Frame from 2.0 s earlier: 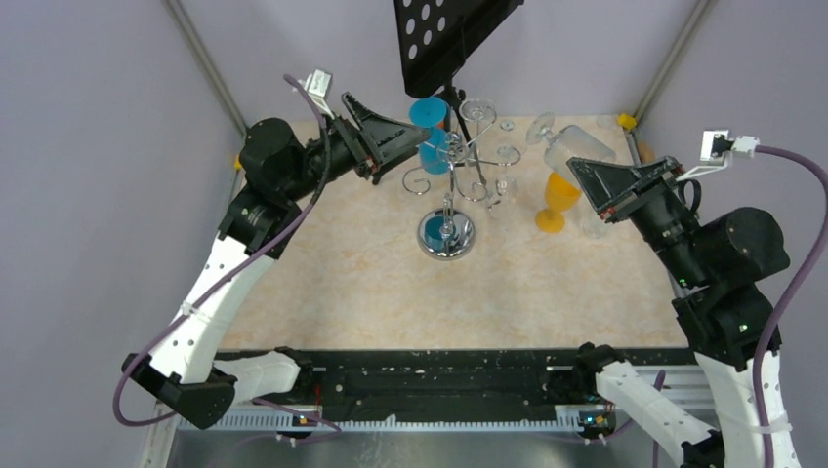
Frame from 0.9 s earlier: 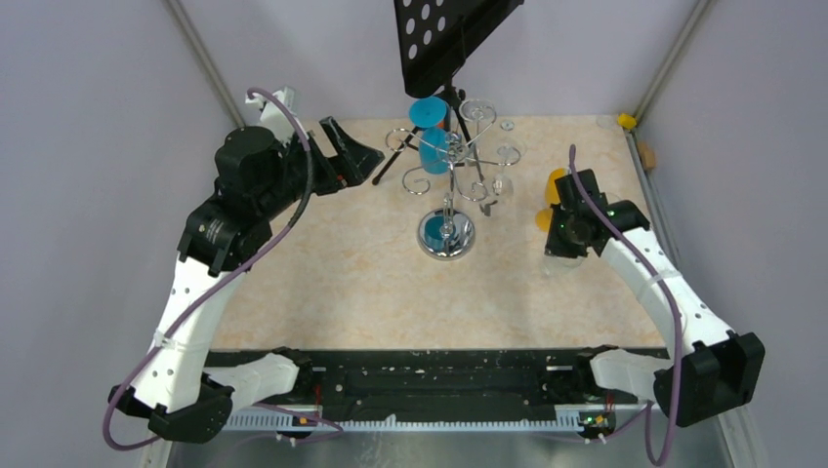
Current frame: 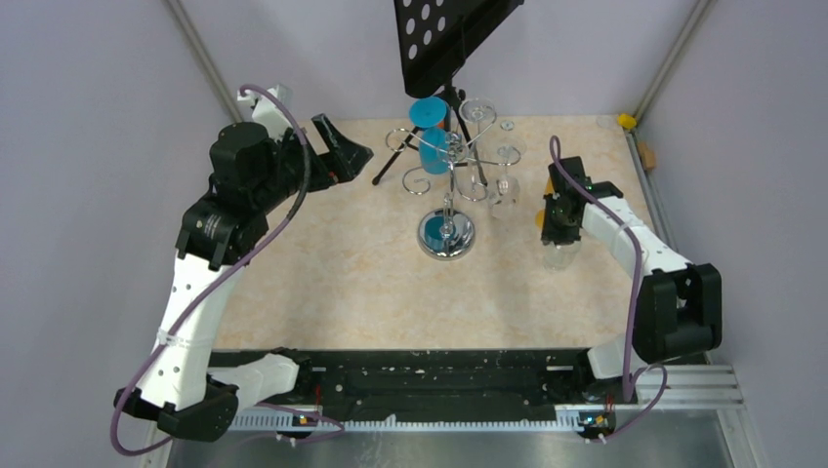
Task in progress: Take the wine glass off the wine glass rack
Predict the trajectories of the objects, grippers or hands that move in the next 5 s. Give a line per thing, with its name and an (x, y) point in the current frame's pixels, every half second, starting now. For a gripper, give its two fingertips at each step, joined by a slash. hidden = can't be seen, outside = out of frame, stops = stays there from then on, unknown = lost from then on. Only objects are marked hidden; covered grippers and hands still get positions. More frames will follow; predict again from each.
robot's right gripper: (547, 241)/(552, 242) (544, 214)/(559, 217) (539, 156)/(552, 165) (522, 143)/(529, 156) (520, 147)/(526, 156) (518, 138)/(520, 141) (508, 137)/(510, 141) (511, 140)/(511, 140) (524, 136)/(524, 136) (513, 139)/(513, 139) (498, 137)/(498, 137)

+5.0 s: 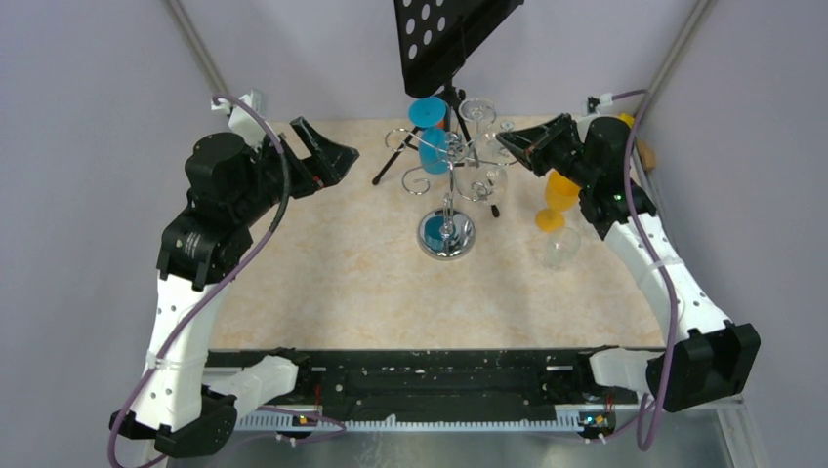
clear long-stemmed wine glass: (490, 173) (515, 168) (539, 177) (526, 209) (500, 222) (494, 222) (493, 220) (494, 169) (485, 133) (482, 126) (481, 125)
robot's left gripper: (322, 161)/(355, 150) (348, 164)/(376, 161) (406, 168)/(424, 188) (458, 172)/(468, 213) (506, 192)/(506, 224) (516, 203)/(515, 215) (516, 207)/(516, 207) (511, 144)/(511, 144) (474, 92)/(474, 92) (467, 85)/(467, 85) (467, 85)/(467, 85)
robot's right gripper: (499, 136)/(499, 136) (519, 120)/(519, 120) (549, 139)/(549, 139) (537, 175)/(537, 175) (519, 188)/(519, 188) (517, 186)/(517, 186) (521, 174)/(516, 185) (554, 171)/(547, 182) (549, 166)/(536, 173) (535, 157)/(522, 161) (534, 157)/(523, 157)

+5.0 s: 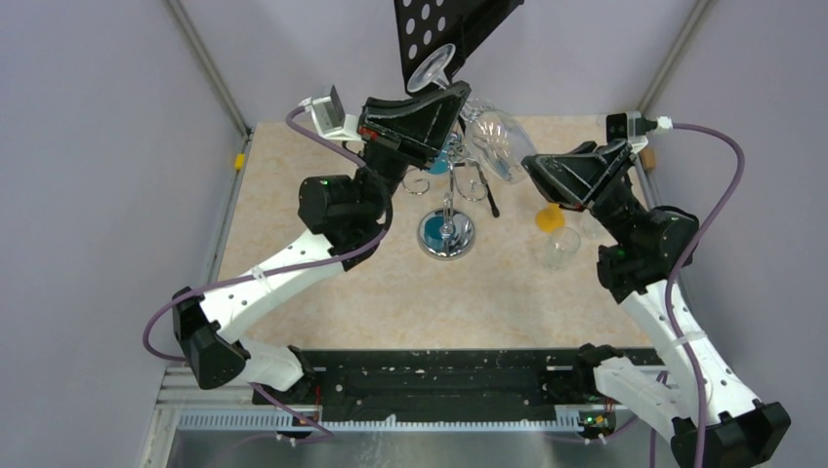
clear long-stemmed wine glass: (481, 125) (483, 126) (489, 132) (524, 124) (601, 128) (636, 186) (618, 251) (605, 253) (601, 249) (596, 243) (596, 240)
robot's left gripper: (466, 85)/(466, 85) (464, 91)/(464, 91) (474, 107)/(478, 126) (460, 126)/(473, 161) (414, 136)/(450, 163) (385, 146)/(426, 165) (378, 146)/(420, 164) (371, 146)/(414, 162) (367, 146)/(411, 162) (366, 146)/(410, 162) (358, 146)/(403, 161)
robot's right gripper: (534, 157)/(524, 157) (529, 156)/(521, 156) (532, 157)/(532, 157) (541, 150)/(541, 150) (629, 140)/(629, 140) (625, 198)/(625, 198) (612, 250)/(613, 250) (602, 241)/(602, 241) (597, 234)/(602, 236) (596, 222)/(612, 229) (592, 218)/(608, 224)

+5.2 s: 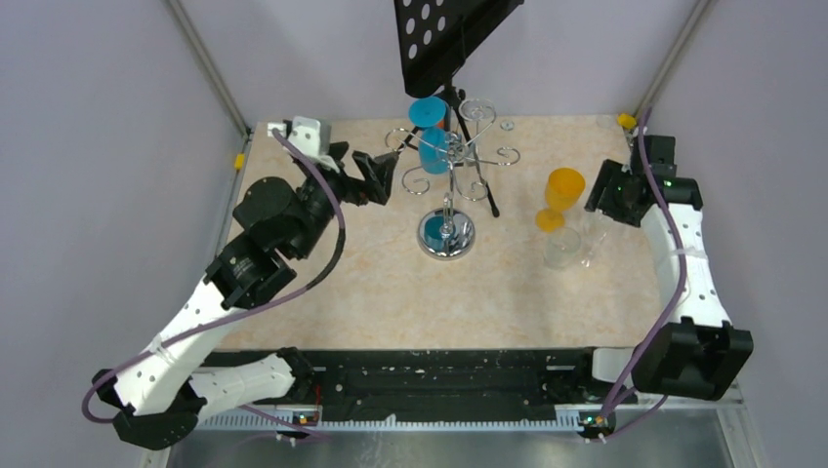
blue wine glass: (433, 138) (433, 138) (433, 138) (434, 138) (435, 136) (430, 131) (431, 125) (439, 118) (429, 132) (428, 127) (436, 120)
robot's left gripper: (350, 141)/(395, 151) (340, 120)/(363, 107) (387, 116)/(395, 101) (414, 109)/(416, 98) (416, 116)/(418, 107) (421, 110)/(421, 110) (419, 95)/(419, 95) (425, 89)/(425, 89) (423, 114)/(423, 114) (420, 104)/(420, 104) (424, 93)/(424, 93)
robot's right gripper: (589, 206)/(613, 216) (586, 168)/(607, 178) (563, 175)/(578, 183) (559, 177)/(573, 185) (559, 177)/(573, 185) (559, 179)/(572, 186) stops

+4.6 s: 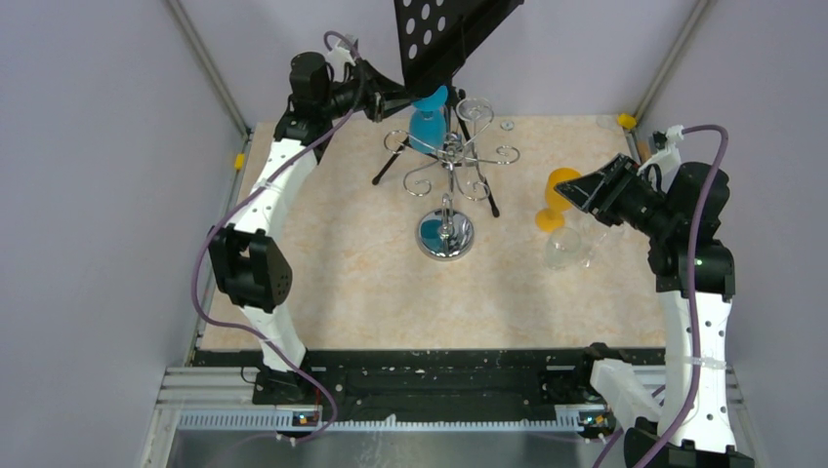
blue wine glass: (428, 123) (438, 119) (425, 125) (404, 131) (352, 134) (353, 174) (369, 222) (378, 225) (378, 209) (380, 197) (402, 193)
robot's left gripper: (420, 94)/(420, 94) (428, 94)/(428, 94) (428, 113)/(428, 113) (396, 106)/(396, 106) (337, 113)/(337, 113) (329, 148)/(329, 148) (341, 202)/(341, 202) (338, 198)/(338, 198) (329, 184)/(329, 184) (320, 183)/(320, 183) (334, 188)/(315, 177)
robot's right gripper: (558, 185)/(570, 192) (558, 185)/(570, 192) (558, 185)/(570, 192) (555, 183)/(574, 194) (544, 184)/(560, 193) (500, 197)/(511, 202) (434, 240)/(443, 238) (417, 232)/(419, 229) (419, 230)/(413, 226) (422, 217)/(417, 214) (435, 216)/(435, 216)

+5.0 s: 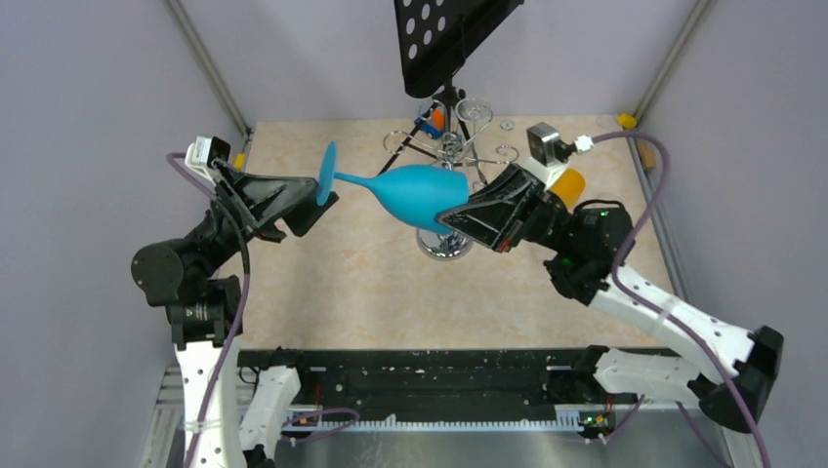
blue wine glass: (404, 193) (534, 140) (576, 175) (553, 278) (569, 294) (572, 290) stops
robot's left gripper: (335, 188)/(315, 176) (322, 174)/(325, 172) (302, 168)/(319, 154) (303, 172)/(322, 158) (306, 177)/(324, 162) stops
robot's right gripper: (438, 215)/(438, 215) (540, 174)/(540, 174) (568, 192)/(568, 192) (536, 278)/(536, 278) (553, 291)/(553, 291) (548, 279)/(565, 278) (545, 207)/(562, 209) (492, 123)/(496, 125) (477, 107)/(481, 112) (481, 114)/(486, 120) (484, 110)/(487, 115)

